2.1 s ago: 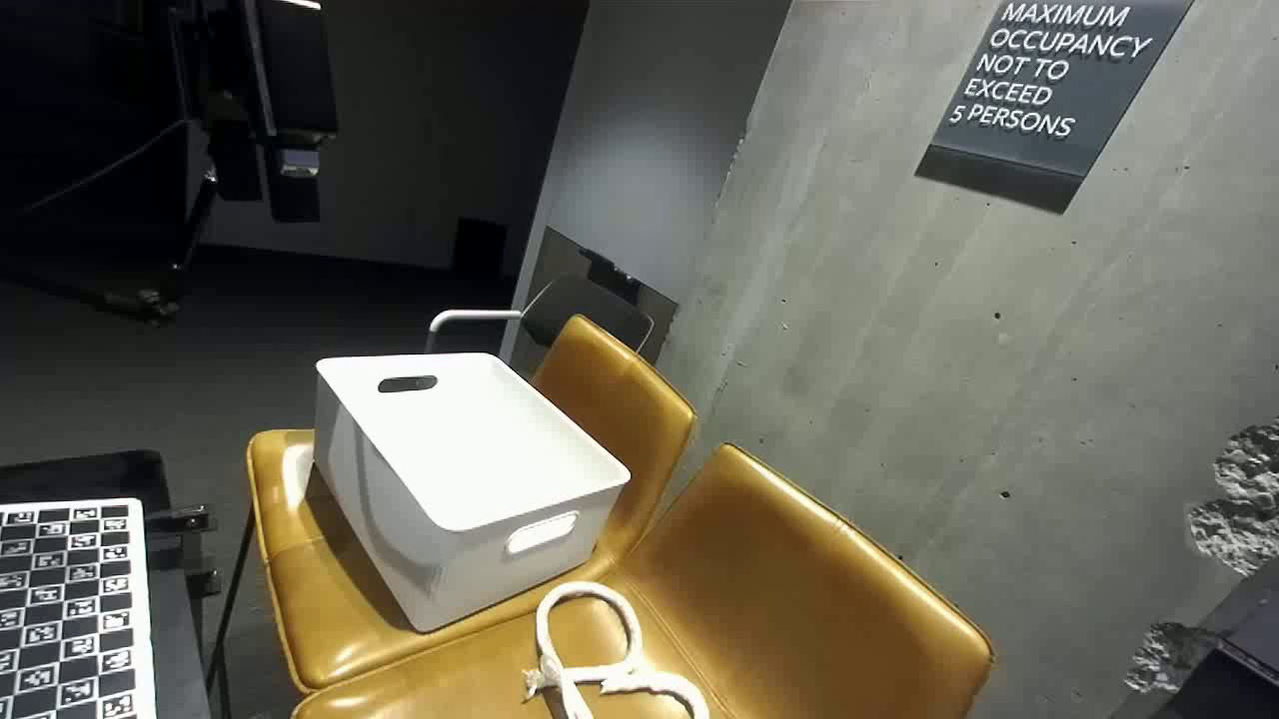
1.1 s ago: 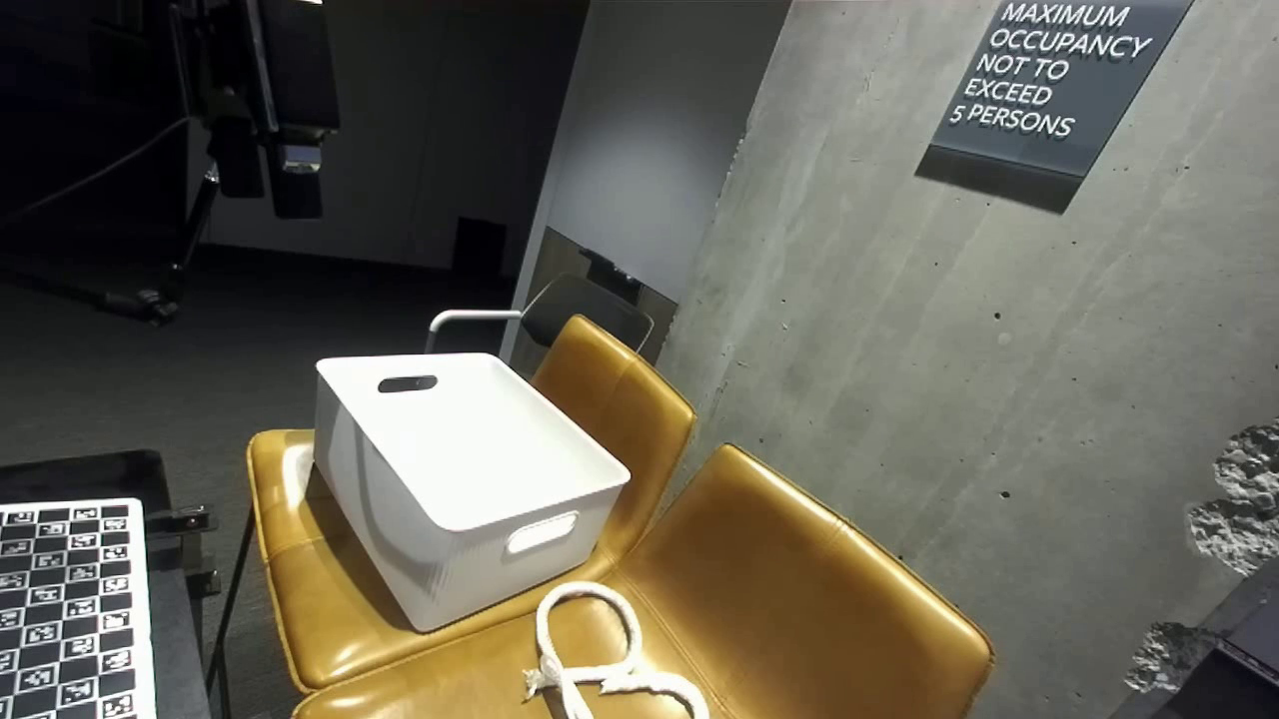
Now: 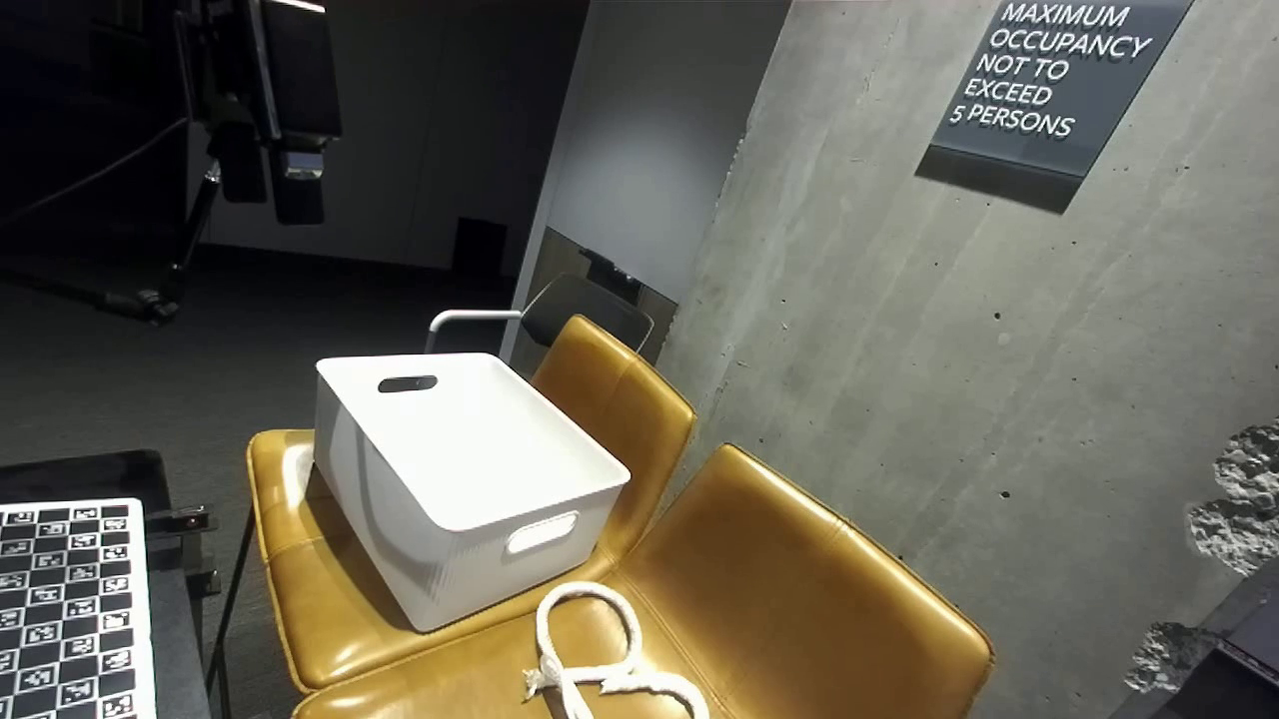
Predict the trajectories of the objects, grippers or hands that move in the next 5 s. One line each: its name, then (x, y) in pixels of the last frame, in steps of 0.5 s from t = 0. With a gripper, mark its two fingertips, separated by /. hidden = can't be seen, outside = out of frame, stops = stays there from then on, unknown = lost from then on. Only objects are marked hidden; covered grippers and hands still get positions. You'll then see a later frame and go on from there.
gripper: (304, 223)/(251, 203) (416, 306)/(358, 272) (528, 456)/(457, 389) (610, 563)/(537, 493) (695, 682)/(618, 606) outside/(645, 667) outside/(642, 684) outside/(648, 703) outside/(645, 717) outside (728, 685)/(720, 679)

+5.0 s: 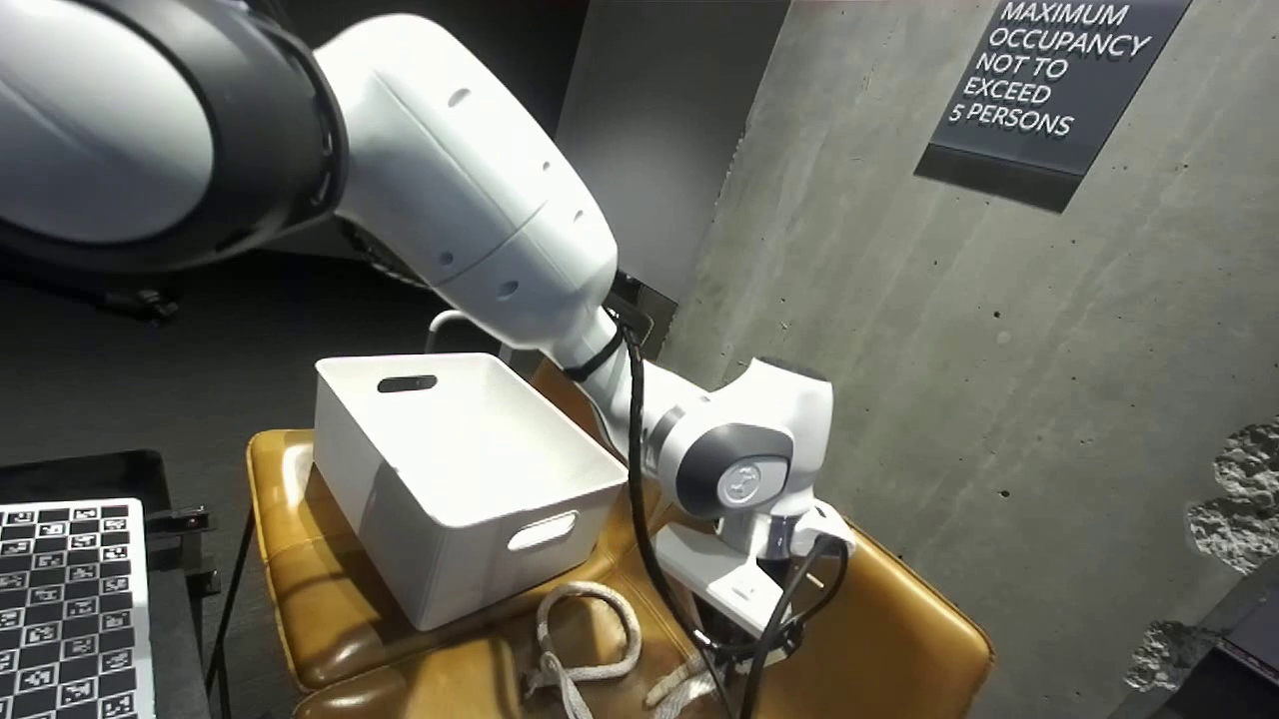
thick white twisted rope: (681, 695) (672, 620) (621, 506) (567, 352) (505, 195) (500, 196) (551, 328) (491, 399) (480, 501) (480, 511) (480, 511)
gripper: (728, 685)/(720, 679) (730, 569)/(721, 564) (703, 399)/(695, 396) (658, 190)/(649, 189) outside outside (623, 177)/(615, 175) (570, 279)/(563, 276) (570, 330)/(536, 314) (649, 434)/(576, 392) (678, 582)/(605, 527)

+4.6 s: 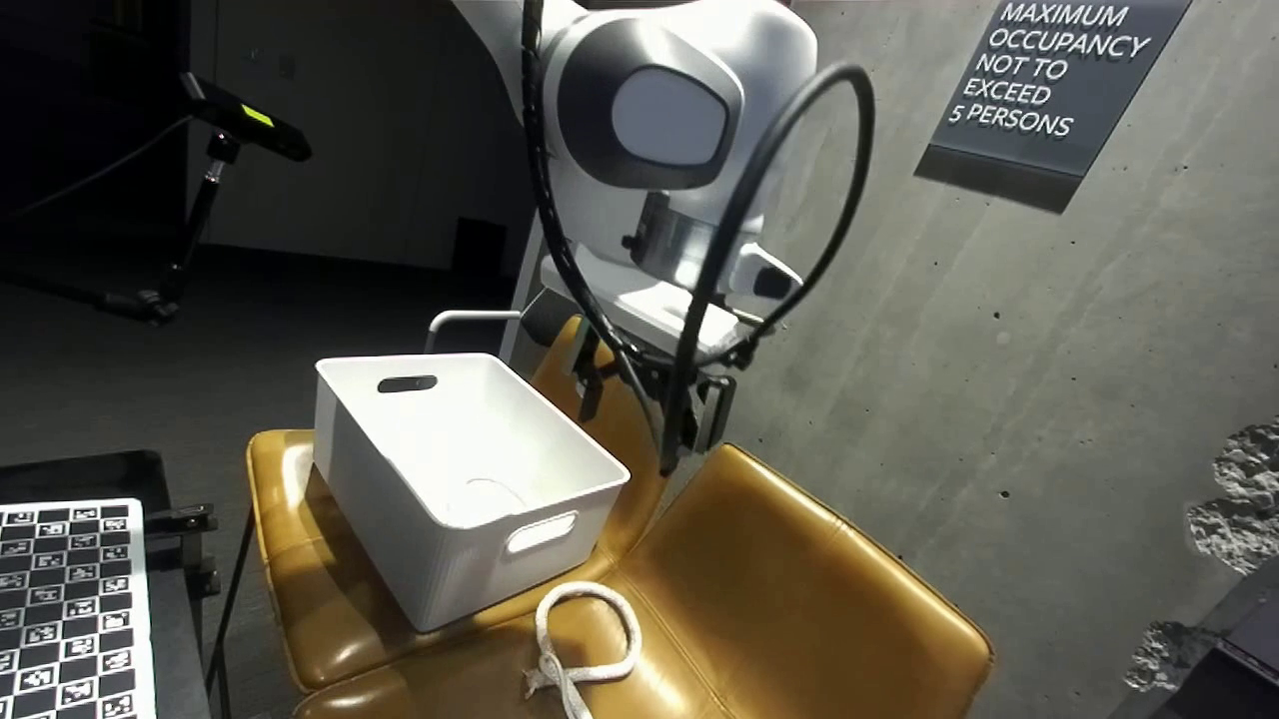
white rope with frayed ends: (583, 651) (583, 651) (583, 651) (583, 651) (586, 656) (591, 666) (623, 686) (647, 640) (669, 571) (665, 472) (610, 311)
gripper: (663, 468)/(588, 421) (675, 599)/(604, 544) (665, 661)/(604, 606) (656, 677)/(603, 626) (638, 702)/(599, 661) (637, 713)/(626, 702) outside (710, 651)/(702, 646) (760, 519)/(751, 516) (756, 327)/(746, 327) (695, 86)/(687, 89)

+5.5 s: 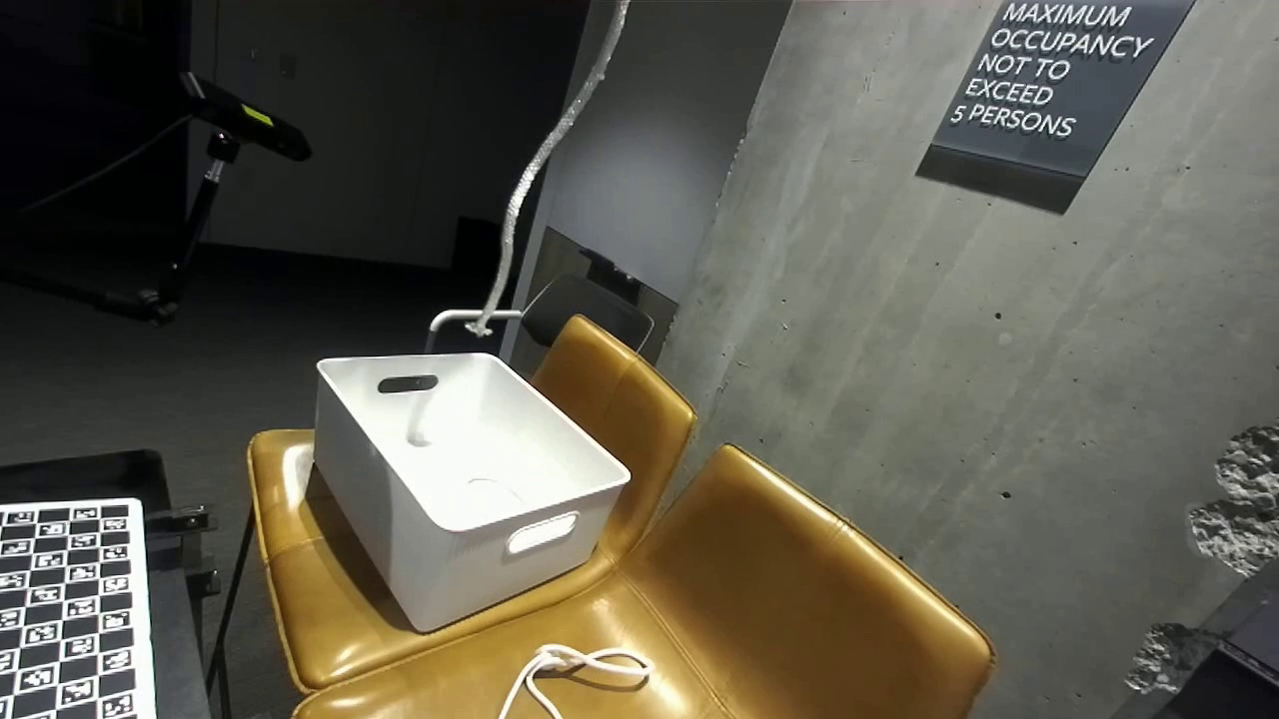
white rope with frayed ends: (552, 140) (580, 279) (532, 362) (508, 413) (485, 465) hidden hidden hidden hidden (476, 485) (476, 485)
gripper: outside (638, 133)/(632, 135) (575, 261)/(568, 261) (558, 293)/(552, 292) (553, 290)/(530, 286) (566, 358)/(508, 335) (565, 491)/(500, 436) (598, 636)/(532, 562) outside/(582, 689) outside outside

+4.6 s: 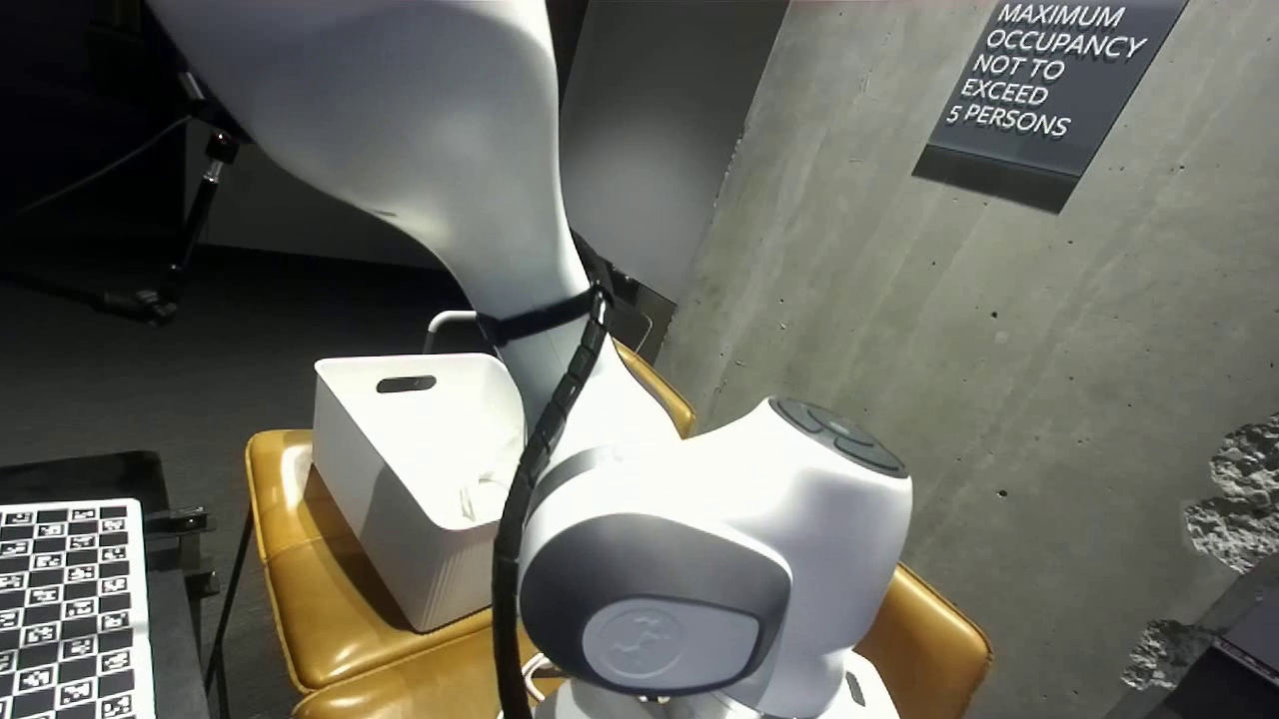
short thin white string: hidden hidden hidden hidden hidden hidden hidden hidden (715, 464) (654, 399) (602, 342)
gripper: outside outside outside outside outside outside outside (771, 586)/(763, 581) (782, 353)/(774, 351) (727, 195)/(719, 194) (632, 269)/(625, 267)

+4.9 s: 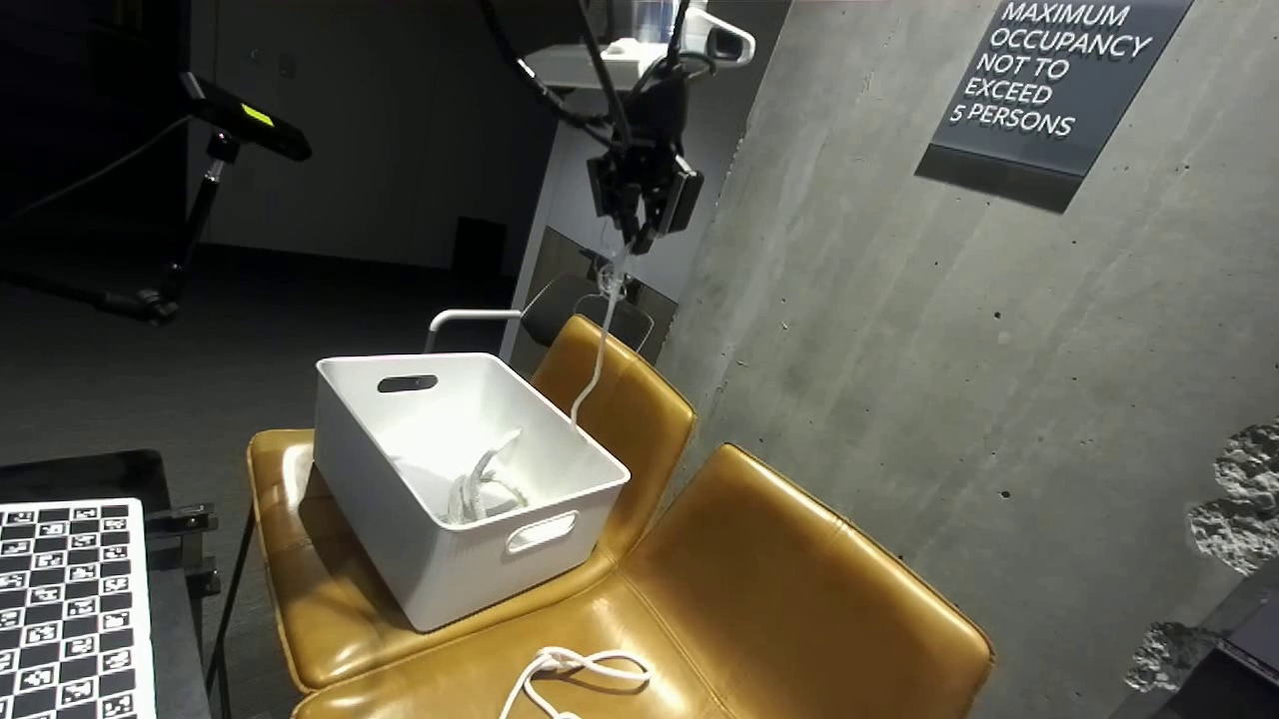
gripper: (644, 258)/(637, 256) (591, 333)/(577, 326) (602, 454)/(558, 423) (638, 595)/(578, 534) (667, 690)/(605, 615) outside/(614, 688) outside outside outside outside outside

